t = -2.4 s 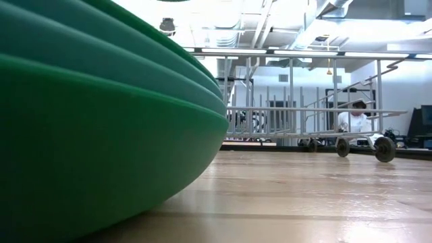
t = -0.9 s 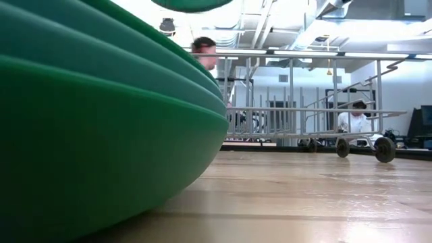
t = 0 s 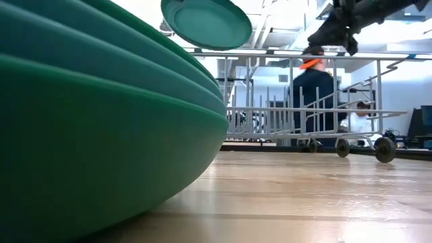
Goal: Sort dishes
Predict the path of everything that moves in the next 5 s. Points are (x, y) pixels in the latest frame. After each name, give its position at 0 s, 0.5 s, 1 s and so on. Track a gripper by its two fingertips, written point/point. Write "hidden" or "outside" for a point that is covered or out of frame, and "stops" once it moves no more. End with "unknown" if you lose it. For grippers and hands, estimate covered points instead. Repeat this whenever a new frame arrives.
green plate: (207, 20) (216, 14) (231, 0) hidden hidden hidden hidden hidden hidden hidden hidden
robot's left gripper: outside (186, 3)/(186, 3) outside outside outside outside outside outside outside outside outside
robot's right gripper: (305, 39)/(307, 44) outside/(301, 1) outside outside (311, 1)/(312, 9) (307, 9)/(308, 16) (307, 5)/(308, 13) (306, 6)/(308, 14) (307, 4)/(308, 12) (307, 6)/(308, 14) (307, 0)/(309, 9)

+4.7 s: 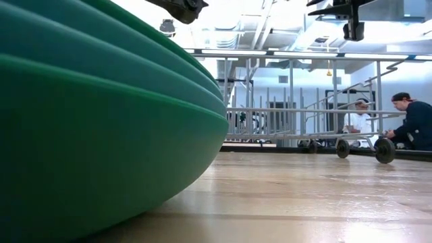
green plate: hidden hidden (234, 3) (247, 12) (253, 7) (256, 6) (263, 9) (273, 7) hidden hidden hidden
robot's left gripper: outside outside (212, 12)/(212, 12) (215, 10)/(215, 10) (218, 3)/(219, 3) (220, 0)/(221, 0) outside outside outside outside outside
robot's right gripper: (307, 5)/(308, 14) outside/(311, 4) outside outside/(301, 8) outside/(290, 19) (288, 17)/(289, 21) (291, 28)/(292, 30) (298, 33)/(298, 34) outside outside outside

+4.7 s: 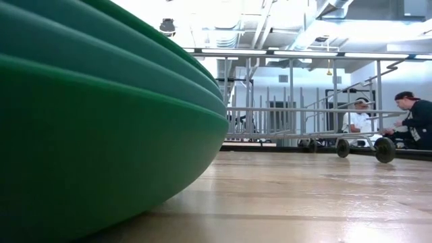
robot's right gripper: outside outside outside outside outside outside outside outside (322, 2)/(323, 3) (322, 6)/(323, 7) (320, 1)/(322, 5)

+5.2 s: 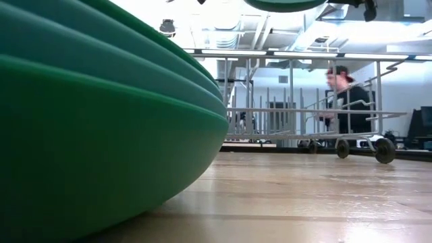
green plate: (285, 0) (265, 0) (245, 0) (237, 0) (239, 1) (246, 4) (248, 4) (249, 5) (249, 4) (250, 3) (255, 3)
robot's left gripper: outside outside outside outside outside (238, 14)/(238, 14) (236, 16)/(236, 16) (234, 15)/(234, 15) (236, 11)/(236, 11) (236, 15)/(236, 10) (221, 26)/(220, 18)
robot's right gripper: outside/(325, 1) outside outside outside outside outside outside outside outside outside outside

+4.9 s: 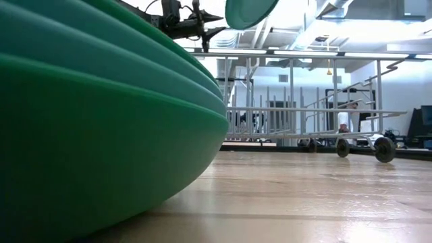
green plate: (253, 3) (262, 1) (280, 9) (290, 16) (313, 15) (300, 43) (286, 61) (283, 66) (281, 71) (279, 74) (274, 67)
robot's left gripper: (225, 25)/(224, 16) (207, 8)/outside outside outside outside outside outside outside outside (160, 55)/(164, 51) (162, 83)/(166, 79)
robot's right gripper: outside outside outside outside outside (324, 26)/(326, 26) (302, 38)/(304, 37) (299, 42)/(301, 42) (295, 47)/(297, 47) (292, 51)/(294, 51) (290, 42)/(292, 41)

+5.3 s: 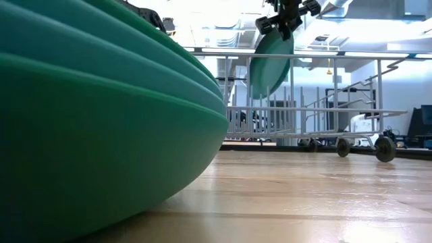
green plate: (271, 63) (275, 65) (276, 68) (243, 60) (226, 48) (223, 44) (219, 40) (215, 39) (212, 32) (215, 18) (216, 8)
robot's left gripper: (157, 93)/(161, 91) (151, 88)/(156, 87) (184, 64)/(188, 60) (205, 52)/(209, 45) (191, 58)/(197, 50) (195, 51)/(197, 49) (196, 45)/(196, 45) (189, 44)/(189, 44) (186, 37)/(186, 37) (191, 26)/(191, 26) (196, 17)/(196, 17)
robot's right gripper: (285, 38)/(287, 38) (287, 39)/(289, 38) (289, 42)/(290, 41) (259, 41)/(261, 41) (245, 33)/(247, 33) (244, 30)/(246, 31) (243, 29)/(245, 29) (242, 30)/(247, 31) (246, 1)/(255, 5) outside outside

